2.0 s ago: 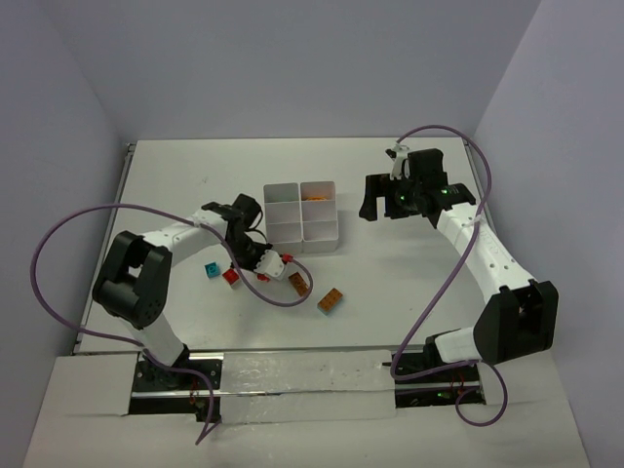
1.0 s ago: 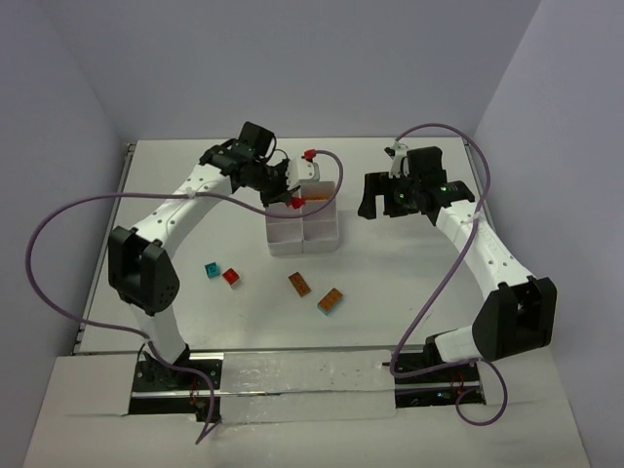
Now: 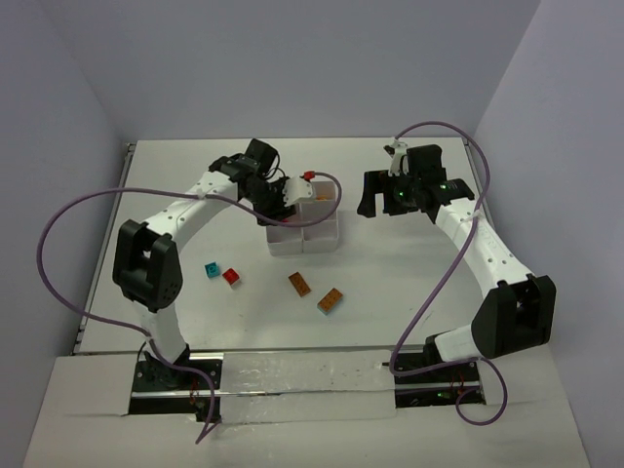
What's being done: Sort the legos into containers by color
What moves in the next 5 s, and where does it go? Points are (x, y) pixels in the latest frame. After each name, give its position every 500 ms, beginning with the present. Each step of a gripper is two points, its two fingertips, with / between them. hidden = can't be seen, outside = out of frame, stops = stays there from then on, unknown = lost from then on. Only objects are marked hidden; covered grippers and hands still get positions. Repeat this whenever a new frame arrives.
red square lego brick: (230, 276) (230, 276) (230, 276) hidden hidden hidden (288, 215) (295, 226) (299, 230) (299, 231) (290, 215)
white lego brick: (234, 282) (234, 282) (234, 282) (234, 282) (234, 282) (243, 274) (287, 232) (302, 235) (306, 239) stops
robot's left gripper: (277, 210)/(279, 225) (232, 262)/(224, 280) (234, 265)/(220, 285) (239, 264)/(225, 283) (237, 269)/(227, 283) (240, 264)/(235, 273) (283, 212)/(284, 221) (297, 226)/(296, 234) (299, 228)/(298, 236) (300, 231)/(299, 238) (277, 211)/(279, 217)
robot's right gripper: (358, 210)/(387, 207) (357, 211)/(385, 207) (357, 212)/(385, 208) (356, 214)/(384, 210) (356, 214)/(384, 211) (350, 215)/(376, 211) (325, 226)/(334, 205) (310, 237)/(312, 212) (307, 243)/(306, 225) (305, 237)/(305, 229) (309, 244)/(310, 235)

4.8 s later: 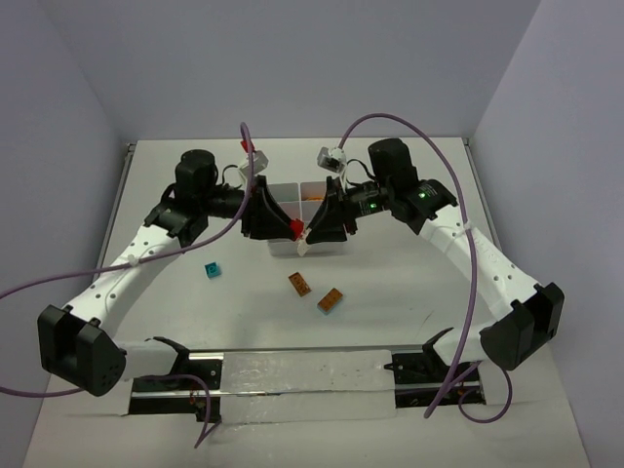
red square lego brick: (295, 227) (283, 198) (279, 210) (280, 213) (279, 221) (279, 221) (279, 221) hidden (279, 221) stops
white lego brick: (304, 243) (311, 238) (315, 224) (317, 221) (319, 213) (293, 214) hidden (285, 238) stops
robot's left gripper: (295, 225)/(295, 232) (280, 197)/(285, 203) (275, 205)/(283, 211) (274, 203)/(284, 209) (265, 187)/(287, 200) (190, 173)/(221, 173) (181, 192)/(212, 190) (180, 204)/(212, 204) (185, 225)/(214, 233) (195, 258)/(211, 276) (210, 261)/(217, 276)
robot's right gripper: (306, 239)/(306, 230) (313, 233)/(317, 225) (317, 217)/(324, 210) (318, 216)/(325, 209) (321, 206)/(330, 201) (287, 212)/(297, 207) (278, 224)/(288, 219) (277, 229)/(288, 224) (269, 233)/(296, 219) (326, 196)/(356, 187) (339, 202)/(369, 194)

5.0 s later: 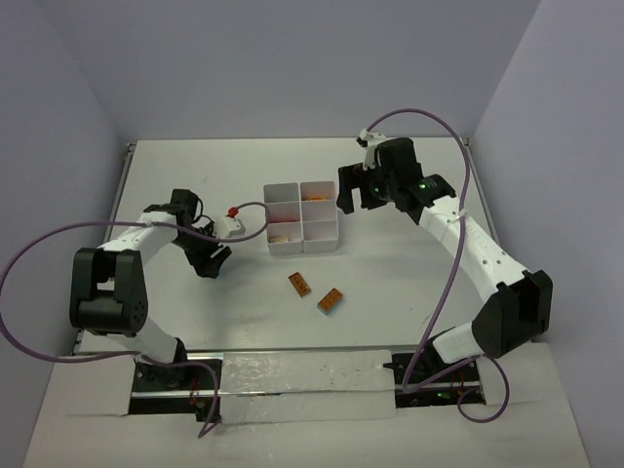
small teal lego brick: (212, 270) (213, 267) hidden hidden hidden hidden (329, 217) hidden hidden hidden hidden
robot's left gripper: (210, 261)/(217, 276) (214, 263)/(218, 271) (292, 198)/(299, 208) (324, 191)/(332, 198) (325, 194)/(333, 201) (324, 197)/(331, 204) (320, 197)/(335, 210) (303, 201)/(319, 215) (262, 204)/(272, 215) (251, 202)/(258, 210) (251, 202)/(258, 210)
robot's right gripper: (339, 202)/(369, 194) (343, 202)/(373, 195) (366, 198)/(398, 194) (371, 196)/(403, 194) (372, 196)/(404, 194) (371, 196)/(403, 194) (370, 196)/(402, 194) (361, 222)/(386, 209) (336, 310)/(328, 279) (337, 311)/(321, 287) (336, 306)/(323, 290)

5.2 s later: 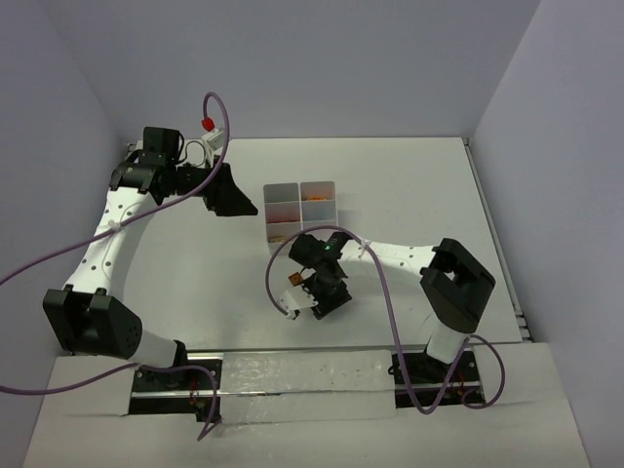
long teal lego brick: hidden hidden (311, 254) (311, 246) (310, 242) (309, 241) (310, 241) (311, 241) (305, 247) (303, 212) (312, 207)
orange-brown lego plate: hidden hidden (314, 250) (317, 242) (317, 238) (316, 237) (316, 236) (316, 235) (323, 227) (357, 207) (367, 205)
robot's left gripper: (251, 202)/(258, 210) (251, 203)/(258, 211) (236, 199)/(245, 206) (276, 221)/(280, 242) (291, 223)/(294, 242) (302, 223)/(302, 236) (306, 230)/(306, 235) (304, 234)/(304, 240) (295, 244)/(297, 250) (290, 206)/(298, 210) (300, 200)/(310, 204)
robot's right gripper: (336, 306)/(324, 291) (335, 303)/(327, 294) (320, 266)/(317, 254) (319, 246)/(319, 237) (316, 245)/(315, 238) (315, 244)/(314, 238) (313, 242)/(312, 236) (316, 240)/(315, 234) (323, 231)/(323, 226) (356, 210)/(362, 206) (365, 210)/(373, 207)

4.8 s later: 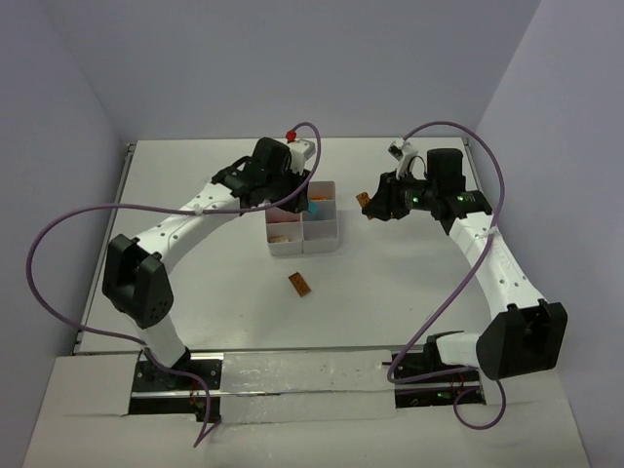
long teal lego brick: (309, 207) (319, 208) (316, 216) (315, 218) hidden hidden hidden hidden hidden (315, 218) (315, 218)
orange-brown lego plate: (366, 205) (369, 206) (369, 206) (335, 214) hidden hidden hidden (315, 237) hidden hidden hidden
robot's left gripper: (298, 203)/(308, 206) (309, 204)/(319, 207) (303, 197)/(328, 207) (220, 145)/(249, 149) (215, 167)/(242, 167) (217, 167)/(243, 167) (217, 167)/(243, 167) (209, 166)/(236, 163) (171, 167)/(201, 154) (164, 166)/(195, 152) (165, 169)/(195, 155)
robot's right gripper: (363, 209)/(371, 206) (366, 210)/(374, 206) (367, 210)/(376, 205) (336, 223)/(344, 214) (324, 230)/(328, 219) (324, 231)/(326, 219) (322, 236)/(323, 215) (307, 230)/(316, 210) (292, 282)/(310, 259) (286, 294)/(307, 273) (285, 290)/(303, 274)

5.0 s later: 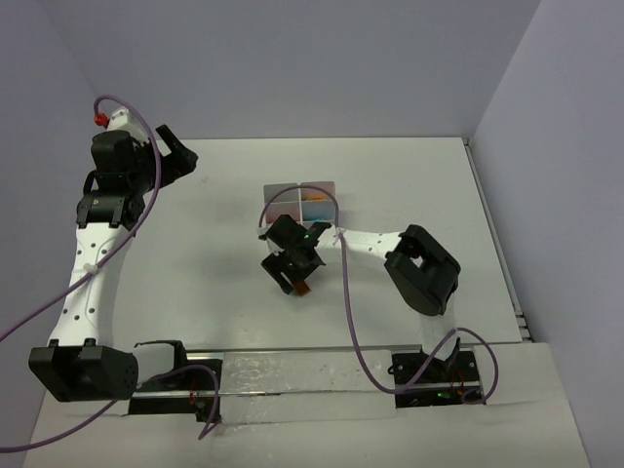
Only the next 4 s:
brown lego plate: (299, 284) (297, 283) hidden hidden hidden hidden hidden (326, 234) (326, 234)
robot's left gripper: (165, 169)/(195, 155) (167, 170)/(196, 156) (168, 171)/(197, 157) (168, 167)/(198, 156) (167, 161)/(197, 150) (165, 156)/(196, 146) (165, 156)/(196, 145) (167, 153)/(198, 144) (170, 167)/(203, 163)
robot's right gripper: (285, 290)/(303, 274) (288, 285)/(299, 275) (286, 283)/(294, 275) (285, 238)/(292, 228) (312, 228)/(318, 217) (314, 228)/(319, 217) (312, 235)/(320, 213) (308, 230)/(324, 199) (358, 173)/(391, 162)

